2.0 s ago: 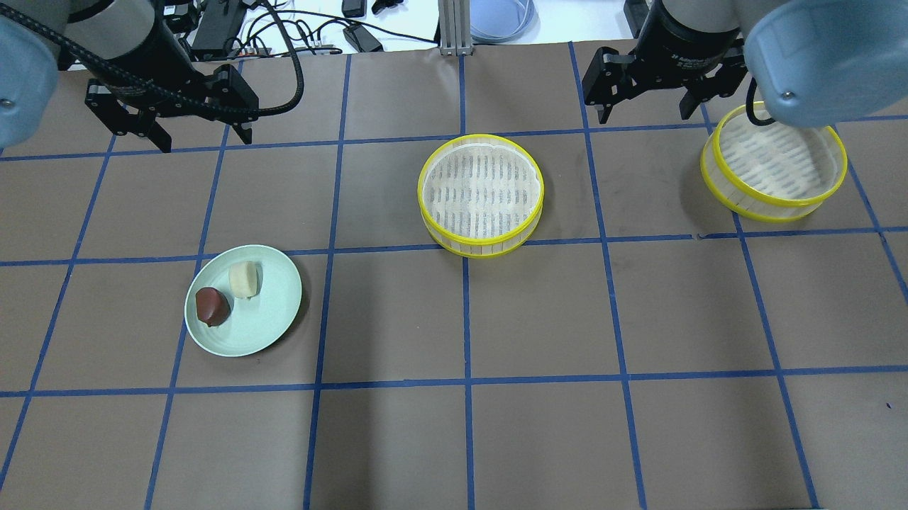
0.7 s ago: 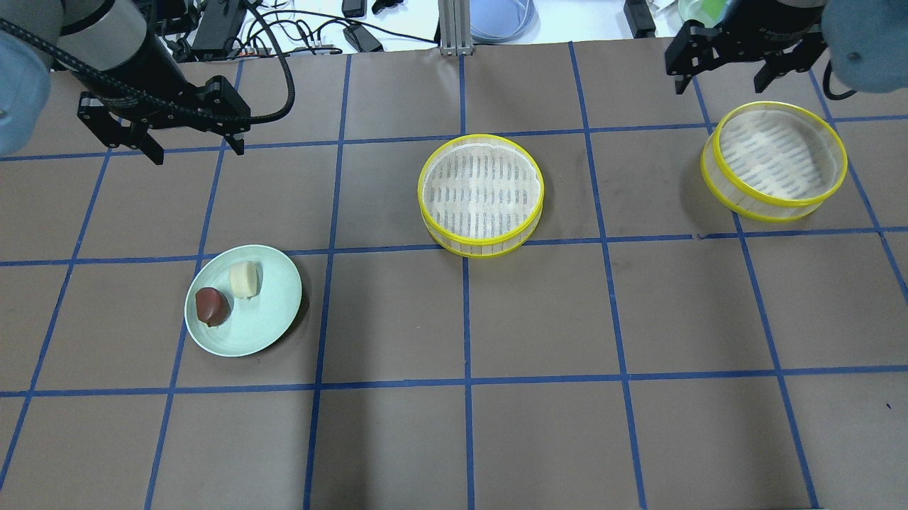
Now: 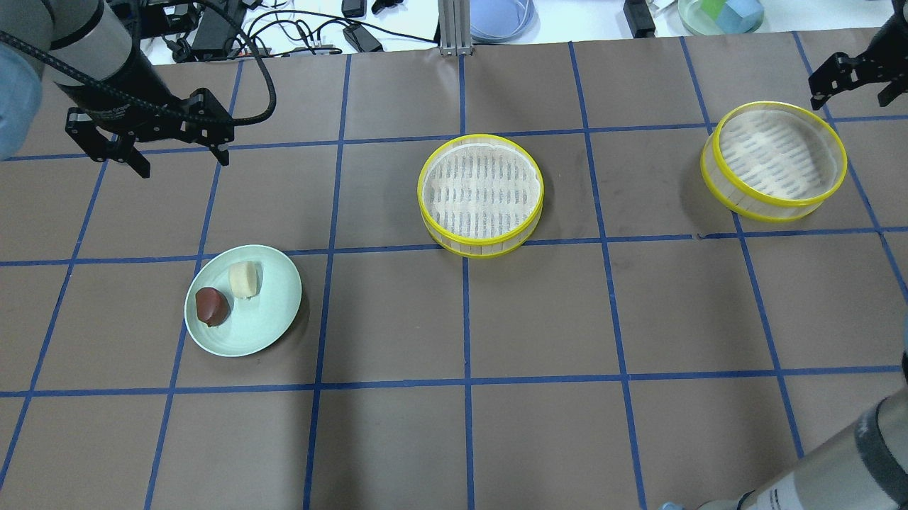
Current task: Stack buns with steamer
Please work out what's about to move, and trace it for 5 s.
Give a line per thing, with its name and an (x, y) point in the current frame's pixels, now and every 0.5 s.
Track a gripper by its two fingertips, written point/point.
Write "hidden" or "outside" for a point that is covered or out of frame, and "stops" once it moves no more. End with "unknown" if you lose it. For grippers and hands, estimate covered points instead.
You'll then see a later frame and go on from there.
white bun: (244, 279) (244, 279) (244, 279) (244, 279) (246, 280) (248, 279) (273, 265) (331, 234) (390, 204) (432, 189) (433, 195)
yellow-rimmed steamer tray: (773, 162) (773, 162) (773, 162) (774, 162) (780, 167) (788, 164) (781, 154) (753, 148) (725, 142) (698, 138) (691, 132)
robot's left gripper: (153, 172)/(225, 161) (167, 214)/(232, 201) (196, 245)/(254, 234) (216, 259)/(268, 252) (225, 275)/(269, 271) (239, 291)/(258, 290) (243, 252)/(248, 251) (302, 164)/(306, 163) (396, 158)/(399, 156) (425, 195)/(428, 193) (433, 199)/(437, 197)
robot's right gripper: (813, 103)/(875, 101) (828, 136)/(883, 134) (821, 155)/(869, 153) (823, 165)/(852, 163) (835, 167)/(839, 166) (852, 156)/(857, 155) (851, 148)/(856, 148) (847, 138)/(853, 138) (810, 126)/(816, 125) (767, 134)/(773, 134) (761, 127)/(767, 127)

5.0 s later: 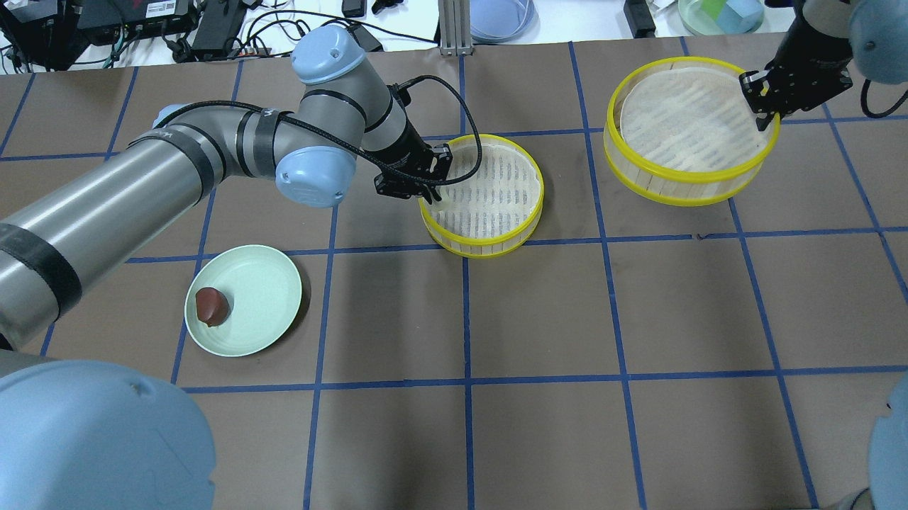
brown bun: (211, 306) (211, 306) (211, 306) (211, 306) (211, 306) (211, 306) (211, 306) (211, 306) (212, 305) (216, 300) (198, 245)
yellow-rimmed steamer tray: (691, 132) (688, 130) (682, 128) (595, 123) (522, 138) (491, 152) (484, 166) (482, 169) stops
robot's left gripper: (433, 199)/(438, 197) (422, 202)/(448, 189) (384, 177)/(431, 155) (242, 155)/(295, 141) (173, 214)/(227, 200) (184, 273)/(237, 258) (178, 297)/(231, 284) (182, 307)/(233, 296) (203, 310)/(237, 299) (214, 302)/(225, 298) (193, 243)/(201, 240)
robot's right gripper: (761, 127)/(767, 127) (758, 125)/(764, 125) (745, 123)/(752, 122) (667, 123)/(673, 124) (587, 146)/(593, 146) (553, 165)/(558, 165) (548, 176)/(553, 177) (545, 181)/(550, 182) stops

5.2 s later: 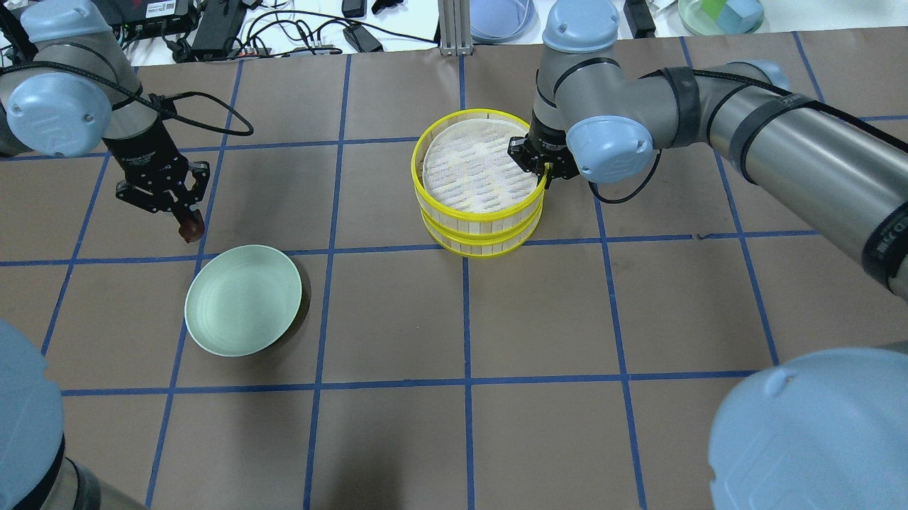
brown bun: (190, 224) (193, 199) (225, 166) (319, 144) (417, 145) (444, 157) (455, 156) (457, 170) (454, 183) stops
robot's left gripper: (187, 226)/(196, 224) (186, 190)/(192, 188) (219, 164)/(225, 162) (315, 134)/(321, 132) (414, 143)/(419, 140) (444, 153)/(450, 150) (435, 161)/(462, 146) (409, 156)/(457, 129) (294, 134)/(349, 117) (223, 148)/(287, 143) (232, 154)/(298, 144)
robot's right gripper: (541, 184)/(546, 185) (541, 185)/(547, 186) (531, 173)/(560, 178) (563, 138)/(610, 144) (608, 127)/(679, 132) (613, 131)/(688, 132) (614, 136)/(689, 132) (607, 146)/(683, 142) stops

